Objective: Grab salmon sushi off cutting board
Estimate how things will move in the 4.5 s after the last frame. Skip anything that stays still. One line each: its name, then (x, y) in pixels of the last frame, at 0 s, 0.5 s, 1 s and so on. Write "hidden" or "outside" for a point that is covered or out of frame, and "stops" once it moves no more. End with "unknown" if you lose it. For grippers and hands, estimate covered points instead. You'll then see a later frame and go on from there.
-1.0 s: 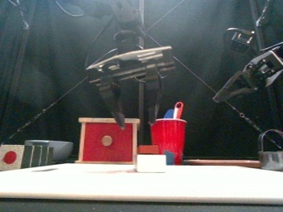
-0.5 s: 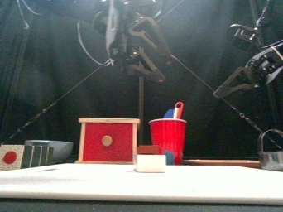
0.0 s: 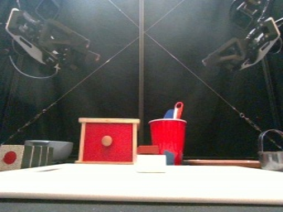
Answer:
salmon sushi: (150, 160) (150, 160) (150, 160) (150, 160) (150, 160) (150, 160) (150, 160) (150, 160) (148, 156) (134, 131)
robot's left gripper: (80, 48) (77, 50) (78, 50) (107, 75) (128, 98) (104, 109) (123, 121) (142, 136) (148, 146) (140, 138)
robot's right gripper: (216, 54) (213, 53) (211, 56) (211, 59) (215, 69) (217, 73) (218, 77) (222, 83) (228, 88) (231, 91)

